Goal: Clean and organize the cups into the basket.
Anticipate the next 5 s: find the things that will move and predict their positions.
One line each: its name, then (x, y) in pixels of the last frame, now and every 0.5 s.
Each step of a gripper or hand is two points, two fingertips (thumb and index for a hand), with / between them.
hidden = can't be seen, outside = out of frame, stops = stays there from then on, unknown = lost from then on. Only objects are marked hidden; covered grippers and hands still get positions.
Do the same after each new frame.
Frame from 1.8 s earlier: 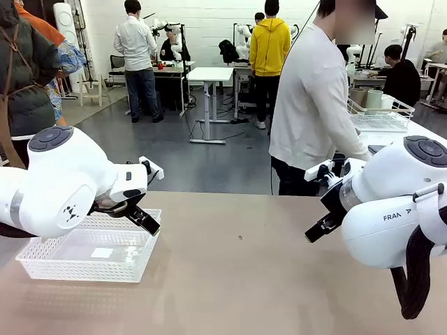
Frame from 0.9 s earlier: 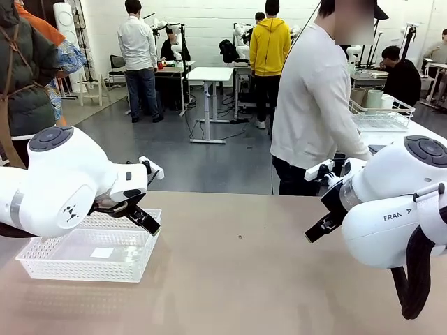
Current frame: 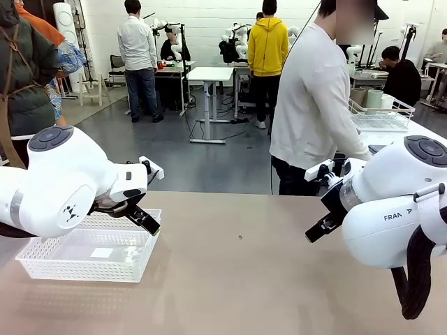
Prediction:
green cup: (374, 103) (374, 103) (374, 103) (374, 103) (371, 99) (367, 93) (364, 88) (370, 84) (385, 79) (387, 86) (378, 92)
blue towel: (388, 154) (388, 154) (388, 154) (385, 140) (382, 125) (378, 111) (375, 96) (380, 92) (389, 94) (387, 102) (388, 104)
hand on the left: outside outside outside outside outside outside outside outside (383, 75)/(402, 67) (376, 84)/(389, 77) outside
hand on the right: outside outside outside outside outside outside outside outside (385, 98)/(391, 98) (386, 104)/(392, 106) (395, 89)/(400, 89)
robot's left gripper: (155, 232)/(134, 216) (155, 232)/(134, 216) (155, 232)/(134, 216) (136, 203)/(114, 182) (89, 191)/(66, 163) (105, 195)/(83, 170) (96, 185)/(88, 186) (37, 162)/(48, 193) outside outside outside
robot's right gripper: (333, 223)/(309, 238) (333, 223)/(309, 238) (333, 223)/(309, 238) (351, 201)/(323, 223) (389, 206)/(341, 237) (379, 199)/(332, 222) outside/(430, 136) outside outside outside outside

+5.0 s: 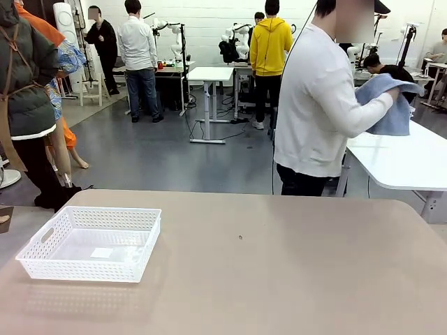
green cup: (378, 92) (373, 93) (376, 91) (395, 84) (400, 91) (400, 92) (400, 88) (396, 94) (384, 108) (371, 168) (369, 221)
blue towel: (388, 104) (379, 107) (381, 105) (393, 101) (396, 108) (396, 112) (394, 109) (393, 132) (394, 153) stops
hand on the left: outside outside (374, 86)/(379, 83) (377, 87)/(386, 81) (389, 87)/(396, 80) (390, 90)/(397, 81) (389, 88)/(397, 77) (387, 87)/(396, 85) (377, 99)/(395, 103) (391, 129)/(406, 130) (395, 140)/(406, 140)
hand on the right: (395, 89)/(400, 89) outside outside (391, 97)/(399, 100) (400, 98)/(408, 103) (398, 106)/(405, 110) (390, 107)/(398, 110) (398, 128)/(403, 133) (390, 133)/(393, 139) (361, 172)/(368, 183) (352, 218)/(358, 237)

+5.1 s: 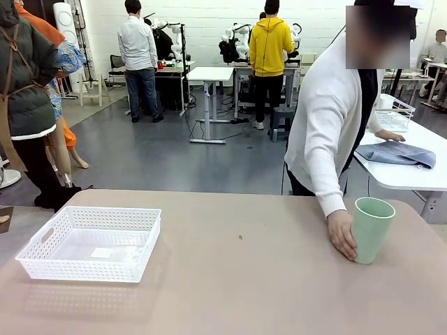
blue towel: (395, 154) (395, 154) (395, 154) (397, 142) (399, 125) (401, 106) (403, 92) (391, 92) (382, 103) (375, 113) (376, 115)
brown cup: hidden (357, 100) (357, 100) (357, 100) hidden hidden hidden (378, 87) hidden hidden hidden
hand on the left: (395, 141)/(405, 140) (382, 140)/(392, 138) outside (365, 114)/(365, 120) outside outside outside outside outside outside outside
hand on the right: (351, 226)/(357, 246) (351, 195)/(347, 214) (384, 160)/(382, 172) (403, 143)/(406, 148) (401, 126)/(405, 129) (395, 108)/(400, 111) (395, 96)/(400, 98) (391, 94)/(396, 96) outside outside outside
robot's left gripper: outside outside (30, 220)/(5, 223) (45, 238)/(13, 232) (48, 231)/(16, 224) (44, 226)/(12, 220) (27, 206)/outside stops
robot's right gripper: outside outside outside outside outside outside (432, 266)/outside (418, 240)/(432, 258) (400, 234)/(407, 253) stops

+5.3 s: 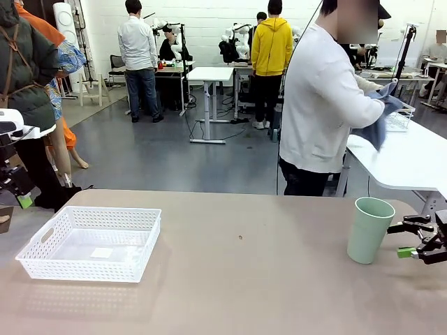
blue towel: (377, 114) (379, 110) (387, 108) (396, 103) (397, 108) (395, 115) (392, 118) (385, 114) (384, 110) (389, 107) (393, 105)
brown cup: hidden (378, 97) (384, 95) (394, 89) (397, 94) (399, 99) (401, 101) (402, 99) (399, 97) (395, 97) (391, 98)
hand on the left: (378, 91)/(386, 88) (373, 95)/(384, 91) (372, 96)/(383, 93) outside (386, 90)/(397, 82) (388, 94)/(400, 87) (390, 97)/(400, 90) (390, 96)/(400, 89) outside outside outside
hand on the right: outside (384, 101)/(388, 107) (384, 104)/(389, 108) (381, 103)/(388, 106) (384, 104)/(392, 108) (387, 108)/(395, 114) (388, 111)/(396, 117) (387, 111)/(394, 115) (387, 109)/(393, 113) stops
robot's left gripper: (25, 206)/outside (27, 204)/outside (25, 213)/outside (22, 220)/outside (21, 227)/outside (21, 233)/outside (30, 227)/(1, 219) (42, 228)/(14, 222) (48, 237)/(20, 232) (53, 243)/(24, 238) (42, 257)/(19, 253)
robot's right gripper: (389, 232)/(399, 254) (383, 232)/(393, 254) (370, 236)/(381, 258) (362, 234)/(372, 255) (351, 236)/(360, 257) stops

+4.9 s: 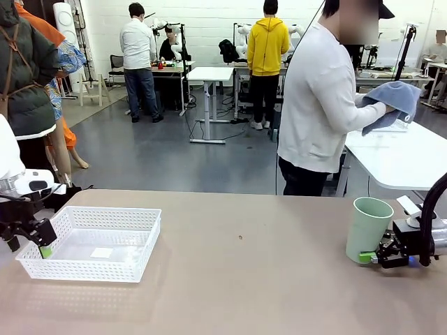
white plastic basket: (94, 244) (94, 244) (94, 244) (96, 249) (104, 241) (127, 235) (158, 246) (187, 249) (211, 250) (214, 247) (216, 245)
green cup: (368, 230) (368, 229) (368, 229) (368, 230) (366, 228) (371, 209) (383, 170) (383, 155) (384, 143) stops
blue towel: (393, 104) (392, 107) (392, 109) (376, 120) (376, 120) (374, 120) (375, 121) (383, 110) (391, 102) (397, 105) (401, 109)
brown cup: (391, 98) (389, 99) (384, 98) hidden hidden (374, 105) (375, 104) (384, 96) (392, 90) (395, 96) (398, 100)
hand on the left: outside outside (372, 96)/(378, 91) outside outside (370, 101)/(377, 97) (374, 104)/(381, 100) outside outside outside (387, 97)/(401, 87)
hand on the right: (388, 105)/(395, 109) (386, 105)/(393, 108) (395, 98)/(400, 101) outside outside (378, 107)/(383, 113) outside outside outside outside outside
robot's left gripper: (45, 256)/(16, 251) (36, 256)/(29, 255) (37, 257)/(28, 255) (34, 256)/(32, 256) (38, 252)/(37, 252) (67, 244)/(65, 244) (96, 261)/(94, 261) (132, 266)/(130, 266) (157, 267)/(155, 267) (164, 265)/(162, 265) (158, 258)/(156, 258)
robot's right gripper: (351, 237)/(360, 258) (349, 244)/(352, 251) (349, 247)/(350, 249) (349, 243)/(354, 254) (348, 240)/(356, 257) (351, 225)/(360, 243) (364, 187)/(371, 203) (364, 167)/(369, 181) (364, 162)/(367, 176) stops

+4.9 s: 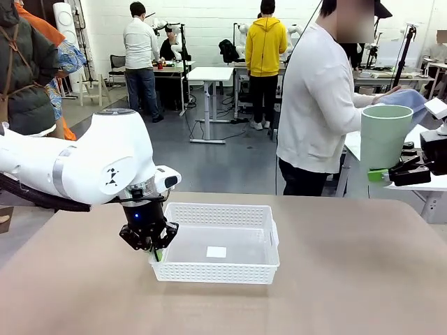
white plastic basket: (216, 244) (215, 247) (213, 254) stops
green cup: (384, 143) (384, 143) (384, 143) (350, 158) (286, 197) (254, 218) (254, 216) (238, 232) (228, 244) (227, 252) (228, 257)
blue towel: (402, 108) (401, 112) (401, 115) (397, 120) hidden hidden hidden hidden hidden hidden hidden
brown cup: (398, 100) (398, 102) (400, 106) (398, 109) hidden hidden hidden hidden hidden hidden hidden
hand on the left: (387, 96)/(401, 87) (388, 98)/(400, 91) (391, 100)/(404, 96) (388, 105)/(403, 99) outside outside outside outside outside outside outside
robot's right gripper: (365, 163)/(368, 176) (365, 163)/(368, 176) (365, 163)/(368, 176) (342, 176)/(347, 191) (288, 219)/(293, 240) (269, 232)/(272, 255) (271, 228)/(274, 251) (257, 238)/(262, 262) (249, 253)/(252, 275) (249, 259)/(249, 280) (243, 255)/(242, 280)

